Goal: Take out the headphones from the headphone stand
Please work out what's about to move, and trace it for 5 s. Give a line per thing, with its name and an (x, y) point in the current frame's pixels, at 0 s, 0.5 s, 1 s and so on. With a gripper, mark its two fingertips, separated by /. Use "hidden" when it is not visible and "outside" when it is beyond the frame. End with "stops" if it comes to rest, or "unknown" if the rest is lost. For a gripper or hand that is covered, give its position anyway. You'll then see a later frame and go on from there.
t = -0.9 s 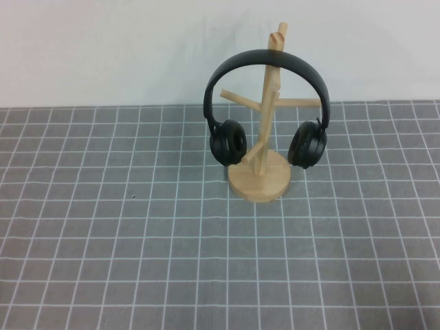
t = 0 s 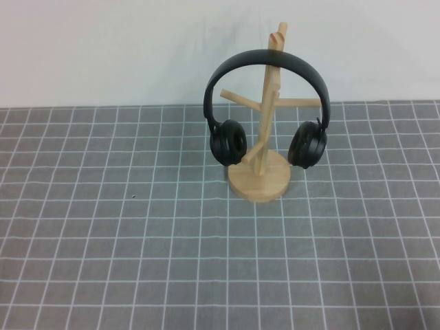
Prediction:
black headphones: (267, 109) (267, 109) (267, 109) (267, 109) (267, 109) (267, 109) (267, 109) (267, 109) (267, 109) (267, 108) (279, 126)
robot's right gripper: outside outside outside outside outside (437, 159)/(437, 159) (297, 100)/(310, 80) (329, 102)/(353, 67) (314, 94)/(335, 59) (305, 87)/(323, 54) (313, 73)/(316, 66)

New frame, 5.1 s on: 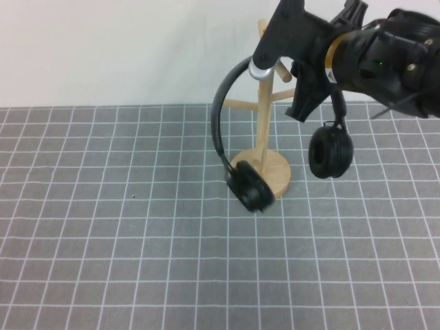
black headphones: (283, 131) (297, 159) (297, 247) (262, 267) (259, 272) stops
robot's right gripper: (311, 70)/(313, 66) (403, 85)/(407, 81) (347, 223)/(350, 220) (311, 254)/(314, 252) (308, 249)/(318, 243) (313, 193)/(318, 190) (399, 187)/(399, 187) outside outside outside outside

